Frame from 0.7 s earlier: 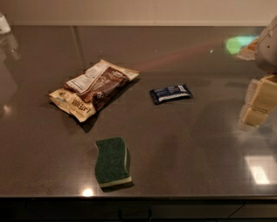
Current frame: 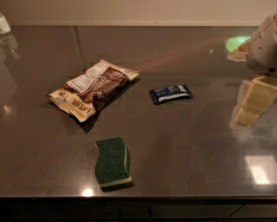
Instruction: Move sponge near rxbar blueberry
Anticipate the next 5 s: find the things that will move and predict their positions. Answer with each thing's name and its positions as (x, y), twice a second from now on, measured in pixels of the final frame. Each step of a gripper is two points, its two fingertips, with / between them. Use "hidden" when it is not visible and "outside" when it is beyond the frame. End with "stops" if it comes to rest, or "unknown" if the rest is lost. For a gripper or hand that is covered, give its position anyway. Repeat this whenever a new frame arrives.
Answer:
green and yellow sponge: (113, 162) (113, 162) (113, 162) (113, 162) (113, 162) (113, 162) (113, 162) (112, 160) (111, 158) (122, 138) (139, 117)
robot gripper: (228, 58)/(234, 127) (204, 70)/(212, 138) (179, 85)/(190, 154) (156, 100)/(167, 169) (137, 108)/(149, 179) (123, 114)/(134, 187) (113, 122)/(125, 195) (109, 128)/(119, 188) (106, 134)/(114, 180) (119, 117)/(123, 158) (138, 99)/(139, 136)

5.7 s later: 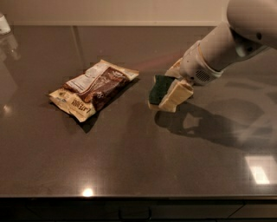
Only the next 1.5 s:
green and yellow sponge: (163, 93) (177, 88) (186, 86) (188, 87)
robot gripper: (164, 78)/(162, 109) (178, 73)/(176, 103) (187, 72)/(184, 100) (189, 73)/(186, 101)

